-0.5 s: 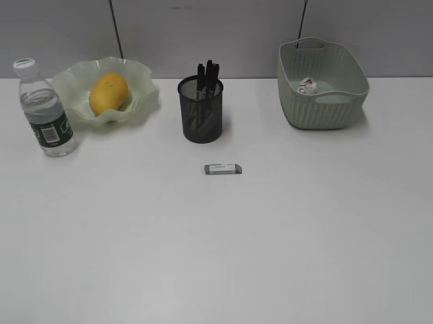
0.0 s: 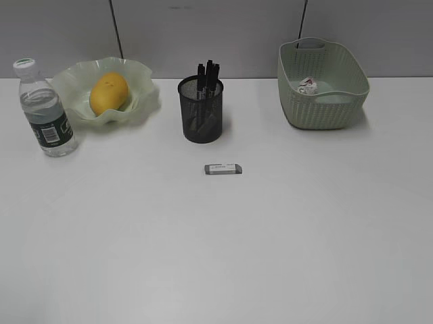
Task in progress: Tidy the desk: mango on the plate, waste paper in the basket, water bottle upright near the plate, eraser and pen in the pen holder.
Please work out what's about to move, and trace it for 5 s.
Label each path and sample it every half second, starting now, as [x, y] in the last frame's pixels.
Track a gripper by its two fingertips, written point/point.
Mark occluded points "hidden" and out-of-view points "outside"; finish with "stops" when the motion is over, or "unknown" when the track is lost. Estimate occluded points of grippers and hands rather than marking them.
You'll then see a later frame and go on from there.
grey and white eraser: [223, 169] [223, 169] [223, 169] [223, 169] [223, 169] [223, 169] [223, 169] [223, 167] [227, 141] [212, 87] [197, 70]
robot's left gripper: outside outside [106, 86]/[129, 97] [191, 115]/[207, 131] [217, 137]/[228, 154] [215, 149]/[223, 166] [218, 153]/[225, 168] [223, 160]/[228, 170] [226, 156]/[229, 162] [209, 58]/[214, 62] [201, 69]/[206, 73]

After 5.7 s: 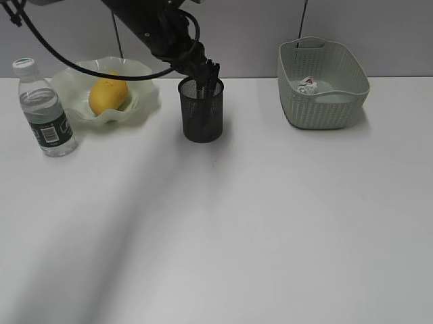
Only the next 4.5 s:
robot's left gripper: [191, 69]/[204, 77] [159, 56]/[178, 60] [96, 71]/[118, 78] outside outside stops

